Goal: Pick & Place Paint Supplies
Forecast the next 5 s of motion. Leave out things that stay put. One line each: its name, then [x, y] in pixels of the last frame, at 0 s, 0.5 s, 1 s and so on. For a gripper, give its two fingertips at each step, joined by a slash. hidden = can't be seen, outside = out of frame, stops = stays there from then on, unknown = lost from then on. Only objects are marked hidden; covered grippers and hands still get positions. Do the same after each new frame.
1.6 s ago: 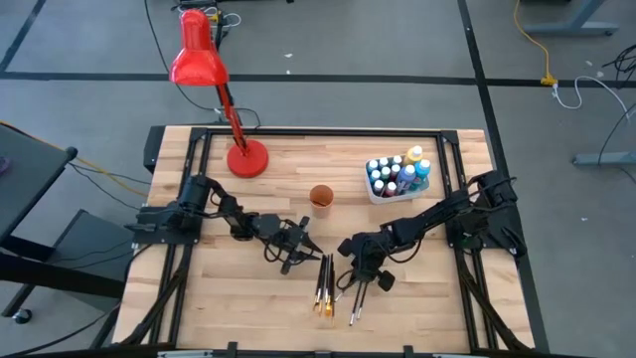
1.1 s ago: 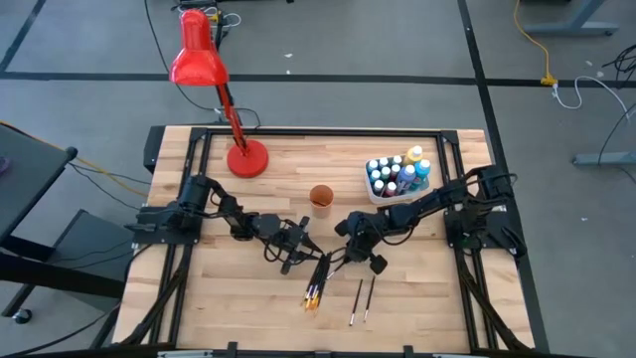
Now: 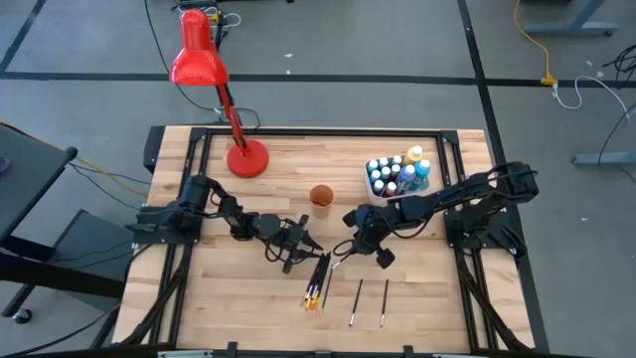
black paintbrush with silver ferrule: [347, 257] [341, 254] [335, 252] [331, 250] [329, 248] [328, 248] [327, 248] [323, 232] [317, 207] [316, 196] [317, 198]
dark round paintbrush with silver ferrule: [385, 303] [392, 304] [400, 306] [407, 307] [415, 307] [422, 307] [429, 307] [437, 307] [444, 307] [449, 307] [452, 306]
robot's left gripper: [323, 250]/[321, 257] [331, 246]/[329, 253] [331, 245]/[330, 252] [331, 245]/[330, 252] [331, 245]/[330, 252] [329, 245]/[329, 253] [329, 247]/[329, 248] [330, 227]/[330, 229] [317, 193]/[317, 194] stops
robot's right gripper: [352, 253]/[351, 252] [337, 251]/[336, 250] [336, 248]/[335, 247] [334, 248]/[334, 247] [333, 245]/[333, 244] [332, 244]/[331, 243] [332, 244]/[331, 243] [329, 221]/[329, 220] [355, 210]/[355, 202] [355, 214]/[356, 201] [361, 252]/[355, 242]

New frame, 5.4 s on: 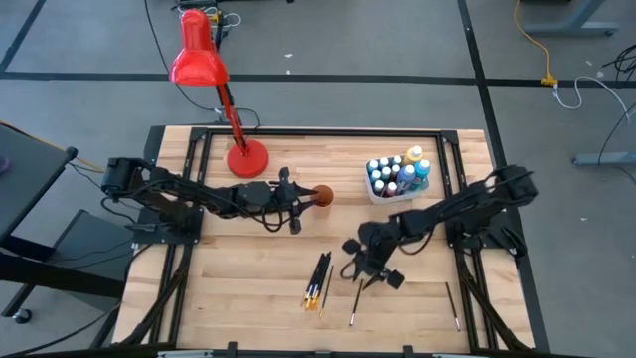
black paintbrush with silver ferrule: [356, 302] [355, 302] [346, 300] [339, 274] [335, 241] [337, 218] [334, 210] [332, 211] [328, 210] [320, 202] [314, 196]
robot's left gripper: [318, 192]/[320, 200] [319, 190]/[321, 198] [321, 193]/[322, 201] [322, 219]/[321, 226] [322, 217]/[321, 225] [323, 215]/[322, 224] [321, 208]/[321, 217] [324, 207]/[323, 216] [326, 209]/[326, 211] [321, 189]/[322, 191] [312, 191]/[313, 194]
robot's right gripper: [362, 289]/[353, 282] [359, 296]/[354, 293] [353, 298]/[352, 297] [340, 274]/[340, 274] [338, 232]/[338, 232] [341, 213]/[341, 213] [338, 212]/[338, 211] [335, 210]/[335, 210] [333, 214]/[333, 208] [341, 195]/[345, 184] [338, 215]/[339, 205]

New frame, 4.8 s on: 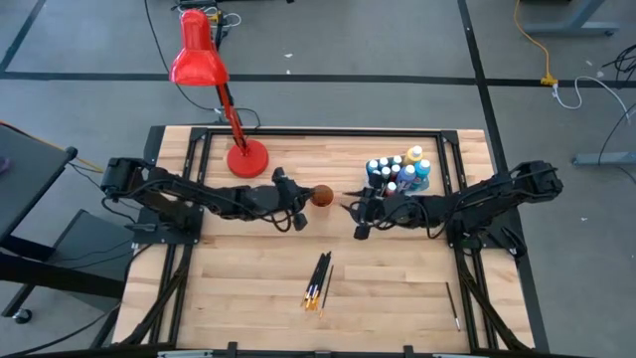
thin paintbrush with gold tip: [326, 291] [326, 291] [326, 291] [326, 291] [326, 290] [325, 287] [327, 278] [333, 256] [340, 229] [342, 217] [342, 211]
black paintbrush with orange bristles: [313, 280] [313, 280] [313, 280] [313, 280] [313, 280] [304, 272] stops
robot's left gripper: [314, 191]/[315, 193] [313, 190]/[314, 193] [314, 189]/[315, 192] [314, 189]/[315, 192] [313, 189]/[315, 193] [313, 189]/[315, 193] [316, 195]/[317, 199] [321, 209]/[321, 213] [326, 211]/[326, 217] [323, 209]/[325, 222] [321, 213]/[322, 228]
robot's right gripper: [340, 204]/[343, 193] [344, 252]/[339, 241] [341, 279]/[334, 270] [333, 288]/[326, 280] [332, 286]/[327, 281] [331, 286]/[331, 286] [333, 284]/[333, 283] [336, 243]/[336, 243] [347, 225]/[347, 225] [351, 210]/[351, 210] [346, 212]/[346, 212]

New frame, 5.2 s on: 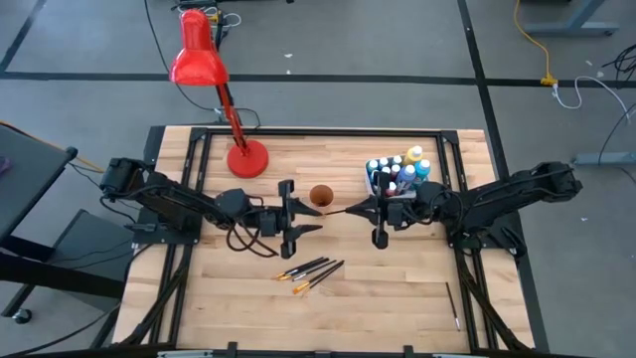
thin paintbrush with gold tip: [342, 211] [352, 252] [350, 267] [346, 268] [344, 267] [345, 268] [351, 266] [354, 245] [341, 225] [338, 222] [338, 214]
robot's right gripper: [346, 210]/[346, 210] [345, 211]/[345, 211] [351, 239]/[349, 234] [353, 257]/[349, 249] [354, 266]/[350, 261] [352, 266]/[351, 266] [353, 268]/[353, 268] [351, 237]/[351, 237] [345, 220]/[345, 220] [344, 220]/[344, 220] [342, 214]/[342, 212]

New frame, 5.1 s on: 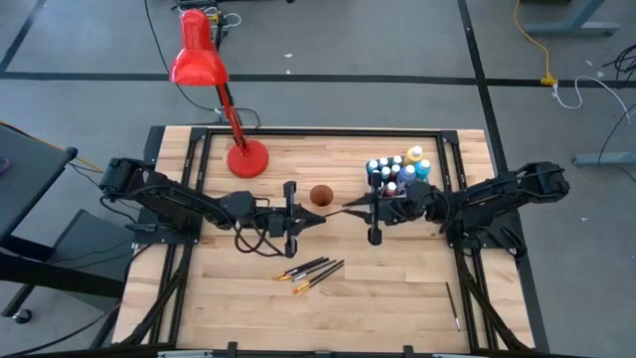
thin paintbrush with gold tip: [338, 212] [326, 202] [318, 196] [317, 196] hidden hidden hidden hidden hidden hidden hidden
robot's left gripper: [325, 220]/[325, 221] [323, 198]/[323, 198] [323, 192]/[323, 193] [323, 191]/[324, 194] [305, 174]/[305, 175] [292, 184]/[292, 185] [293, 188]/[294, 189] [297, 201]/[297, 202] stops
robot's right gripper: [342, 211]/[342, 206] [342, 201]/[343, 192] stops

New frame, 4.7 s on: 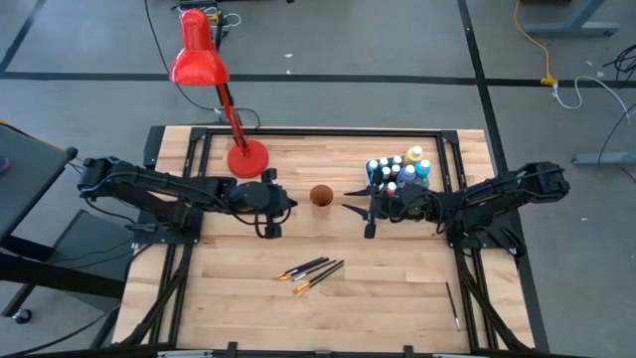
dark round paintbrush with silver ferrule: [452, 306] [452, 306] [452, 306] [452, 306] [452, 306] [452, 306] [452, 306] [452, 306] [448, 307] [439, 310] [438, 319]
robot's left gripper: [297, 203]/[297, 204] [297, 203]/[297, 205] [297, 203]/[297, 204] [297, 203]/[297, 204] [302, 199]/[302, 201] [311, 192]/[311, 194] stops
robot's right gripper: [342, 204]/[343, 194] [348, 211]/[349, 202] [379, 225]/[378, 216] [396, 229]/[396, 221] [410, 234]/[413, 227] [423, 251]/[427, 246] [421, 266]/[427, 263] [436, 289]/[442, 286] [451, 297]/[454, 295] [449, 295]/[449, 295] [422, 287]/[422, 287]

